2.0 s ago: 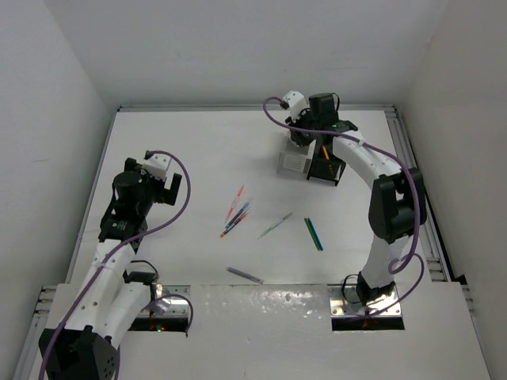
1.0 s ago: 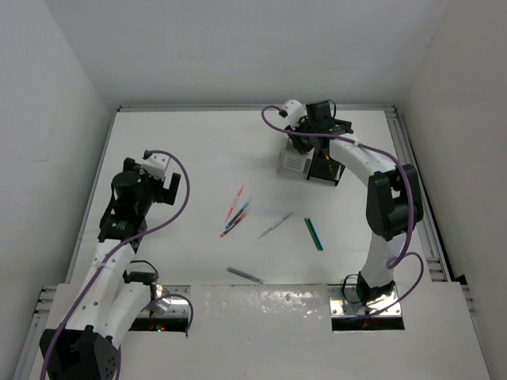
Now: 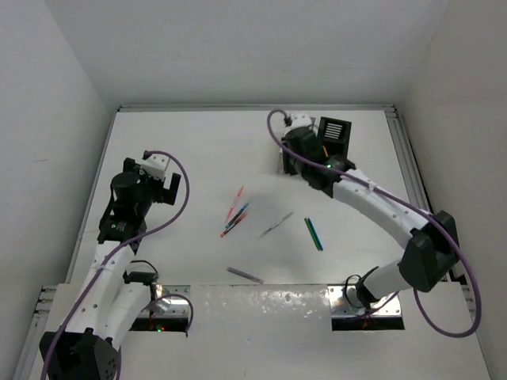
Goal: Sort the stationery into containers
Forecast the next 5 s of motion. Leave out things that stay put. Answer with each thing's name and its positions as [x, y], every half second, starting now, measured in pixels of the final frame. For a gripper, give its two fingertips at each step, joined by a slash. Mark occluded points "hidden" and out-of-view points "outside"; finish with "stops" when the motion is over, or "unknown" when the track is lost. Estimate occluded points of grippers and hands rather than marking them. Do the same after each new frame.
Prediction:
clear pale green pen: [275, 226] hidden hidden [285, 233] [298, 240] [307, 245] [307, 245] [307, 245] [307, 245] [302, 245] [286, 249]
dark green utility knife: [312, 234] [312, 234] [312, 234] [312, 234] [312, 234] [312, 234] [312, 234] [312, 234] [309, 234] [300, 234] [298, 234]
robot's right gripper: [286, 161]/[291, 160] [256, 238]/[263, 232] [261, 223]/[263, 222] [279, 232]/[280, 232] [292, 242]/[293, 241] [301, 241]/[304, 239] [298, 232]/[320, 224] [299, 232]/[322, 226] [305, 236]/[313, 234] stops

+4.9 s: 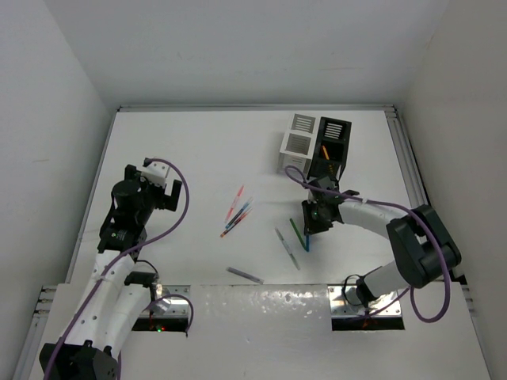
clear pale green pen: [287, 249] [276, 254] [267, 258] [261, 261] [259, 263] [259, 263] [273, 253] [286, 244] [300, 234] [302, 233] [303, 231]
grey-purple pen: [245, 275] [245, 275] [245, 275] [245, 275] [245, 275] [245, 275] hidden hidden hidden [290, 233] [296, 231]
robot's right gripper: [306, 233]/[309, 232] [309, 229]/[309, 229] [308, 225]/[309, 225] [259, 253]/[270, 241] [248, 271]/[259, 254] [244, 280]/[259, 256] [252, 260]/[256, 255] [281, 237]/[286, 234] [288, 239]/[304, 230] [293, 239]/[316, 230] [297, 234]/[312, 230]

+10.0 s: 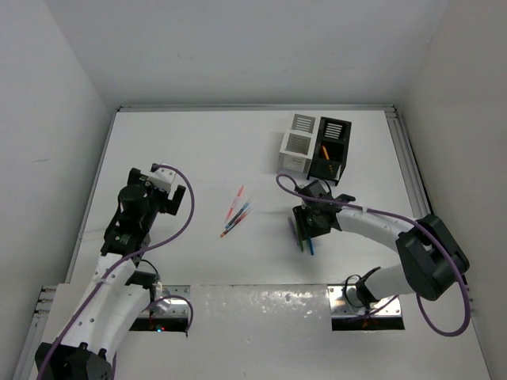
clear pale green pen: [303, 232] [302, 231] [301, 230] [300, 230] [302, 229] [298, 232] [295, 234] [294, 236] [292, 234] stops
grey-purple pen: [293, 233] [294, 233] [294, 233] [294, 233] [294, 233] [287, 234] [279, 234] [271, 234] stops
dark green utility knife: [299, 235] [300, 234] [300, 234] [299, 237] [299, 237] [293, 237] [289, 237] stops
blue utility knife: [309, 238] [306, 238] [303, 237] [303, 240] [303, 241] [303, 241] [302, 241] [301, 241] [292, 240] stops
robot's right gripper: [301, 237]/[311, 234] [299, 239]/[311, 235] [301, 233]/[302, 233] [301, 235]/[301, 235] [301, 232]/[302, 232] [298, 237]/[303, 236] [288, 237]/[302, 234] [282, 236]/[299, 232] [289, 231]/[290, 231] [288, 230]/[289, 230] [280, 234]/[289, 231]

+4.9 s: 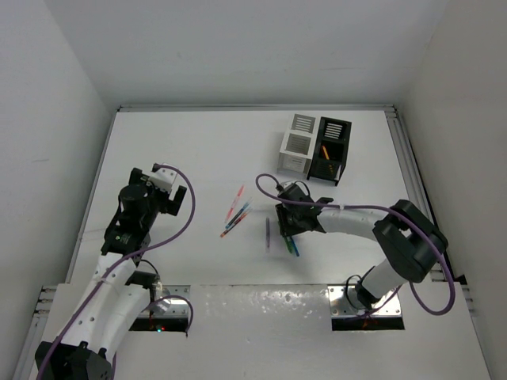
robot's right gripper: [282, 233]/[289, 231] [285, 232]/[286, 232] [289, 234]/[290, 234] [291, 232]/[293, 232] [295, 238]/[296, 237] [284, 228]/[285, 227] [278, 233]/[283, 231] [271, 228]/[293, 221] [280, 243]/[299, 237] [283, 238]/[286, 238] [285, 237]/[288, 237]

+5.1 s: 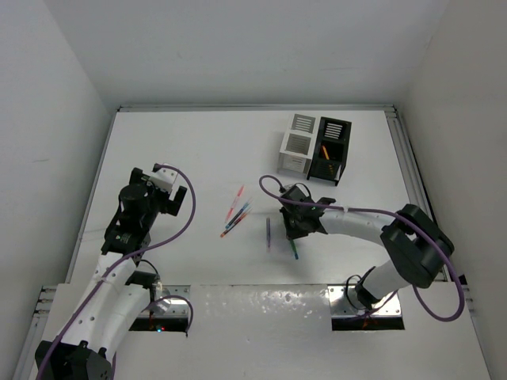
dark green utility knife: [291, 238] [295, 238] [291, 218] [310, 154] [325, 118] hidden hidden hidden [331, 154] stops
robot's right gripper: [288, 236]/[290, 236] [294, 236]/[295, 236] [291, 220]/[292, 219] [314, 118]/[315, 118] [327, 123]/[328, 123] [326, 145]/[327, 145] [324, 147]/[330, 145] [317, 134]/[337, 127] [280, 223]/[301, 215] [272, 235]/[297, 229] [260, 234]/[286, 228]

